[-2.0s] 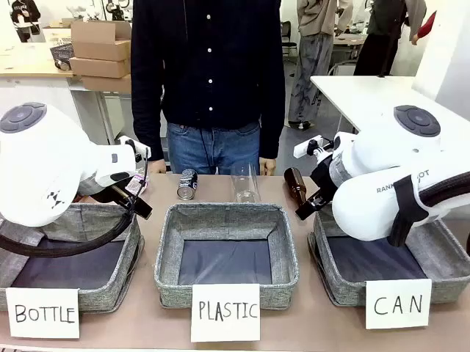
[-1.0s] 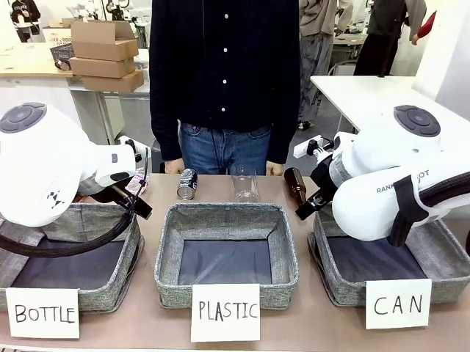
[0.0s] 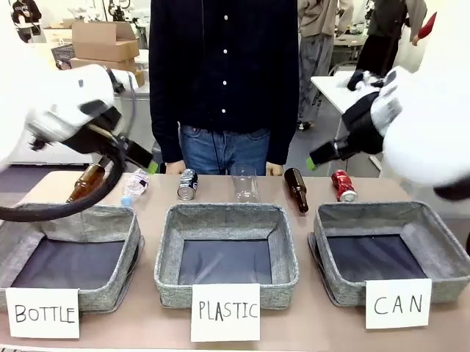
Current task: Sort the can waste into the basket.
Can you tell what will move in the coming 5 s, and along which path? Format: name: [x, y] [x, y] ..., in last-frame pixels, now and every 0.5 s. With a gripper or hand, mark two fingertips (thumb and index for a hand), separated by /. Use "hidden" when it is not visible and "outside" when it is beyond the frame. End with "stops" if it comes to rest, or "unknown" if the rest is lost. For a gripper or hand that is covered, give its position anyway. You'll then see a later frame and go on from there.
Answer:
large clear plastic bottle: [245, 187] [245, 187] [245, 187] [245, 187] hidden hidden [215, 53] [209, 230] [222, 257] stops
hand on the left: [183, 174]/[176, 180] [183, 174]/[176, 180] [181, 174]/[175, 180] [182, 174]/[175, 181] [183, 174]/[177, 181] [182, 175]/[176, 181] [180, 175]/[174, 181] [177, 172]/[172, 179] [172, 172]/[167, 178] [163, 175]/[157, 182] [162, 175]/[155, 181]
hand on the right: [268, 175]/[275, 179] [267, 175]/[274, 179] [245, 162]/[253, 170] [228, 172]/[249, 180] outside outside [201, 65]/[236, 27] [212, 197]/[237, 228] [233, 188]/[250, 214] [264, 171]/[269, 175] [256, 173]/[261, 177]
robot's left gripper: [151, 171]/[121, 159] [105, 122]/[105, 134] [78, 114]/[92, 135] stops
robot's right gripper: [340, 156]/[310, 165] [363, 156]/[357, 131] [376, 157]/[377, 121] [377, 158]/[378, 123] [378, 160]/[378, 125] [363, 154]/[335, 141] [384, 163]/[350, 156] [392, 163]/[359, 163] [358, 180]/[330, 179] [357, 182]/[331, 181] [350, 188]/[331, 187]

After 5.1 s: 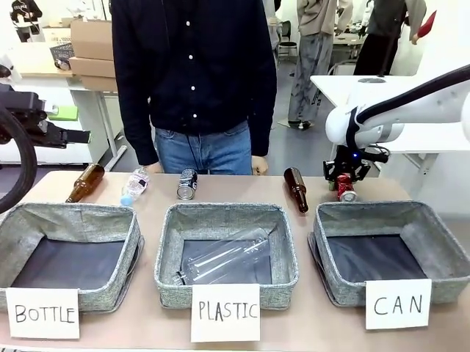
large clear plastic bottle: [222, 257] [222, 257] [222, 257] [222, 257] [222, 257] [222, 257] [231, 255] [237, 253] stops
small plastic bottle with blue cap: [135, 186] [136, 186] [137, 186] hidden hidden hidden [191, 240] [192, 262] stops
red can: [344, 186] [347, 181] [350, 175] [368, 185] [387, 195] [397, 232] [386, 261] stops
hand on the left: [162, 175]/[155, 181] [156, 178]/[142, 183] [150, 181]/[129, 184] outside outside outside [208, 218]/[184, 232] [199, 211]/[182, 224] [175, 176]/[169, 183] [170, 175]/[163, 181] [167, 175]/[160, 181]
hand on the right: [254, 174]/[259, 177] [259, 175]/[264, 178] [264, 175]/[269, 180] [264, 175]/[270, 179] [265, 175]/[271, 179] [268, 175]/[274, 178] [271, 174]/[277, 176] [267, 174]/[273, 177] [260, 175]/[266, 179] [252, 174]/[258, 177] [250, 174]/[256, 177]
robot's right gripper: [347, 189]/[334, 188] [347, 188]/[335, 188] [352, 175]/[340, 174] [393, 190]/[382, 191] [396, 198]/[383, 201] [398, 193]/[378, 198] [396, 191]/[375, 196] [382, 172]/[374, 155] [371, 137]/[380, 101] [377, 145]/[382, 112] [378, 145]/[383, 112]

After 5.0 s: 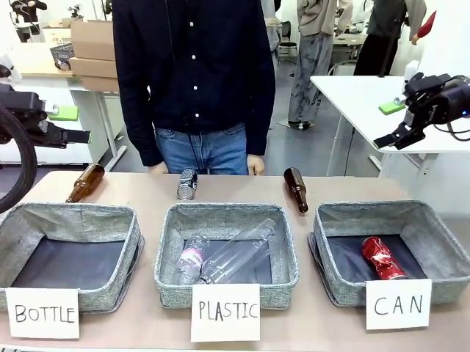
black and silver can: [187, 184] [187, 184] [187, 184] [187, 184] [187, 184] [187, 184] [186, 184] [187, 177] [198, 173] [216, 185] [234, 197]
dark brown glass bottle: [296, 188] [296, 188] [296, 189] [289, 167] [254, 62] [234, 4] stops
hand on the left: [167, 175]/[160, 181] [176, 175]/[169, 181] [184, 174]/[177, 181] stops
hand on the right: [250, 174]/[256, 177] [270, 165]/[283, 170] [286, 165]/[305, 170] [277, 170]/[300, 170] [240, 68]/[260, 61] [222, 2]/[231, 5] [221, 0]/[230, 2] stops
robot's left gripper: [79, 115]/[91, 134] [123, 120]/[111, 132] [170, 168]/[144, 170] [200, 170]/[175, 175] [203, 181]/[178, 187] [197, 189]/[182, 190] [190, 189]/[186, 190] [192, 185]/[182, 186] [190, 166]/[180, 167] [191, 211]/[190, 207] [220, 214]/[219, 208]
robot's right gripper: [378, 145]/[383, 112] [377, 145]/[382, 112] [377, 145]/[382, 112] [377, 145]/[382, 112] [377, 145]/[382, 112] [377, 145]/[382, 112] [377, 145]/[382, 112] [377, 145]/[382, 112] [378, 145]/[383, 112] [378, 145]/[383, 112] [430, 125]/[432, 96]

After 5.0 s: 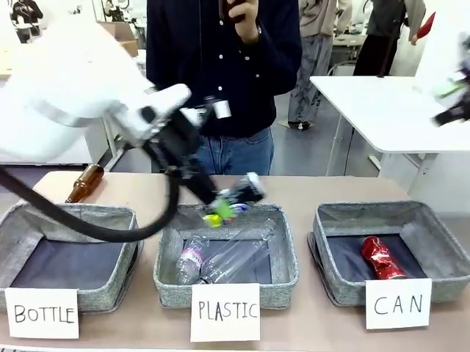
red can: [383, 260] [383, 260] [391, 258] [400, 256] [408, 254] stops
black and silver can: [234, 197] [350, 205] [373, 225] [372, 247] [372, 264] [376, 263] stops
dark brown glass bottle: [232, 2] [232, 1] [233, 1] [233, 0] [234, 0] [236, 0] hidden hidden hidden [198, 37] [128, 166]
hand on the left: [185, 174]/[178, 180] [185, 174]/[178, 180] [185, 174]/[178, 181] [185, 174]/[178, 181] [185, 175]/[178, 181] [185, 174]/[178, 181] [189, 156]/[184, 164] [211, 71]/[213, 84] [216, 0]/[209, 0] [194, 24]/[199, 38] [134, 158]/[120, 177]
hand on the right: [220, 0]/[228, 1] [222, 0]/[230, 0] [222, 0]/[230, 0] [223, 0]/[231, 0] [224, 0]/[231, 0] [225, 0]/[232, 0] [225, 0]/[233, 0] [225, 0]/[233, 0] [234, 0]/[242, 0] [261, 145]/[267, 147] [266, 173]/[270, 175]
robot's left gripper: [220, 214]/[219, 208] [340, 218]/[338, 205] [392, 239]/[389, 226] [385, 244]/[380, 224] [375, 234]/[369, 208] [320, 226]/[310, 206] [221, 163]/[207, 164] [122, 142]/[125, 160] [141, 149]/[139, 164] stops
robot's right gripper: [430, 125]/[432, 96] outside outside outside outside outside [365, 121]/[375, 90] [358, 104]/[366, 63] [358, 108]/[368, 66] stops

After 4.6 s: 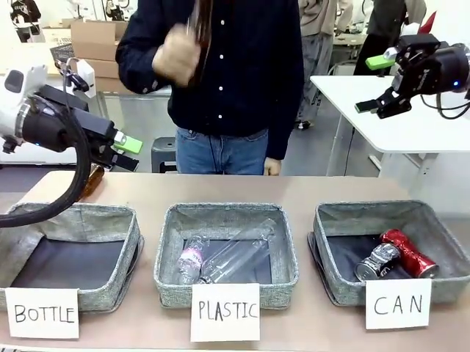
dark brown glass bottle: [198, 37] [110, 198] [75, 262] stops
amber glass bottle: [86, 183] hidden hidden [86, 183] [86, 183] [86, 183] [99, 181] [179, 86] [220, 13] [192, 32] [90, 182]
hand on the left: [190, 29]/[198, 45] [120, 190]/[101, 209] [143, 199]/[124, 213] [190, 151]/[183, 157] [180, 168]/[173, 175] [135, 171]/[122, 174] [115, 175]/[94, 176] [176, 73]/[174, 85] [209, 1]/[214, 12] [190, 32]/[181, 35] [101, 175]/[76, 192]

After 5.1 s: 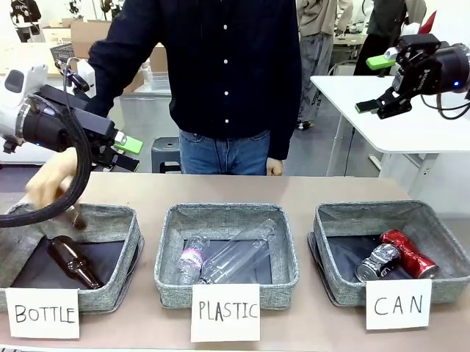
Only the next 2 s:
amber glass bottle: [63, 205] [44, 271] [41, 268] stops
hand on the left: [67, 193]/[40, 211] [57, 257]/[31, 285] [48, 236]/[21, 258] [118, 202]/[103, 216] [175, 175]/[168, 182]
hand on the right: [269, 175]/[275, 178] [268, 172]/[272, 175] [267, 174]/[273, 177] [262, 174]/[267, 178] [257, 175]/[263, 178]

